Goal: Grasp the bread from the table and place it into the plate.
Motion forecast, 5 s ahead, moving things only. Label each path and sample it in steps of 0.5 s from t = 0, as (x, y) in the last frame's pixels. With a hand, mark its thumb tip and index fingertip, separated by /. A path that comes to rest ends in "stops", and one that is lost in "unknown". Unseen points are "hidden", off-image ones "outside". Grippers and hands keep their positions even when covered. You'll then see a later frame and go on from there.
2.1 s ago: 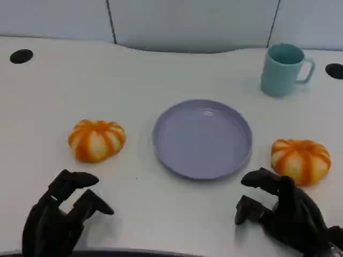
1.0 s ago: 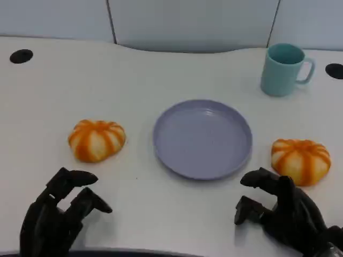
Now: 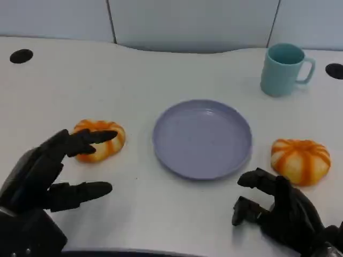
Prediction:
orange striped bread roll: (97, 140) (97, 140) (97, 140) (97, 140) (97, 140) (97, 140) (96, 142) (95, 143) (105, 128) (122, 104) (157, 97)
left robot hand: (110, 187)/(116, 133) (107, 176)/(112, 121) (104, 165)/(108, 110) (102, 158)/(105, 104) (107, 165)/(109, 117) (107, 168)/(108, 125) (103, 167)/(106, 130) (99, 165)/(104, 133) (108, 149)/(111, 120) (124, 125)/(125, 96) (156, 120)/(160, 89)
right robot hand: (234, 224)/(238, 183) (234, 225)/(238, 183) (233, 225)/(238, 184) (233, 226)/(237, 185) (234, 228)/(238, 187) (235, 232)/(239, 190) (236, 234)/(240, 192) (237, 236)/(241, 193) (236, 236)/(240, 193) (234, 236)/(237, 193) (231, 235)/(234, 192)

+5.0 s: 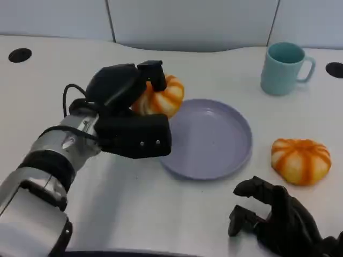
orange striped bread roll: (157, 97) (195, 104) (196, 119) (193, 125) (195, 142) stops
left robot hand: (156, 120)/(160, 89) (189, 126)/(198, 95) (189, 141)/(202, 111) (187, 143)/(200, 113) (186, 141)/(210, 103) (185, 132)/(207, 84) (166, 130)/(180, 77) (148, 147)/(160, 97) (127, 169)/(135, 128) (122, 179)/(113, 153) (105, 196)/(89, 169)
right robot hand: (231, 235)/(234, 192) (226, 233)/(230, 191) (223, 232)/(229, 190) (223, 232)/(228, 190) (222, 232)/(228, 190) (224, 231)/(230, 189) (230, 227)/(236, 186) (235, 226)/(243, 186) stops

